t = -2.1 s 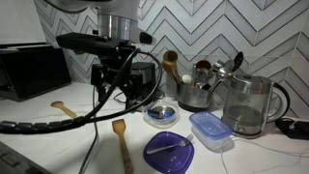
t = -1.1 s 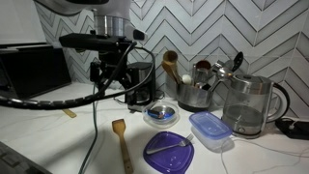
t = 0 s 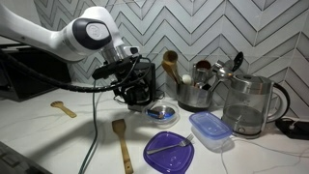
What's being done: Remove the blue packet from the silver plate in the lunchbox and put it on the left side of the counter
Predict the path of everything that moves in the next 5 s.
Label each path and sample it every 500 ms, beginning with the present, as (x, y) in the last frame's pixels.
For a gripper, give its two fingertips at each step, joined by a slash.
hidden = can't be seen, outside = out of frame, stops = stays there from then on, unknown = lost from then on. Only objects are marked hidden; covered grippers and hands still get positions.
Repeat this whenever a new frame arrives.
gripper: (147, 97)/(129, 103) (148, 101)/(130, 106) (150, 98)/(133, 104) (151, 102)/(140, 107) (151, 104)/(142, 108) (150, 107)/(144, 109) (149, 108)/(144, 109) (149, 108)/(146, 109) (149, 108)/(144, 110) (149, 113)/(144, 114) (147, 114)/(146, 114)

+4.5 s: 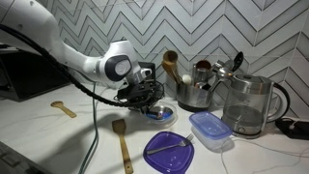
blue packet: (159, 115) (159, 114) (158, 113) (158, 102) (150, 91) (123, 88) (107, 85) (94, 81) (81, 77) (74, 77) (61, 81)
gripper: (149, 112)/(144, 114) (147, 114)/(146, 114) (147, 112)/(147, 112) (150, 94)/(150, 94) (144, 82)/(144, 82) (114, 79)/(114, 79) (89, 78)/(89, 78) (76, 74)/(75, 74) (71, 73)/(71, 73) (70, 73)/(70, 73) (54, 77)/(54, 77)

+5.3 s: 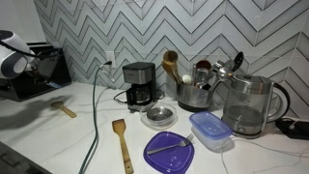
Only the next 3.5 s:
blue packet: (52, 84) (56, 89) (60, 94) (64, 97) (66, 98) stops
gripper: (49, 81)/(49, 82) (48, 86)/(48, 86) (56, 91)/(55, 91) (62, 96)/(62, 97) (64, 94)/(64, 100) (53, 79)/(52, 90) (52, 67)/(42, 78) (45, 71)/(25, 80)

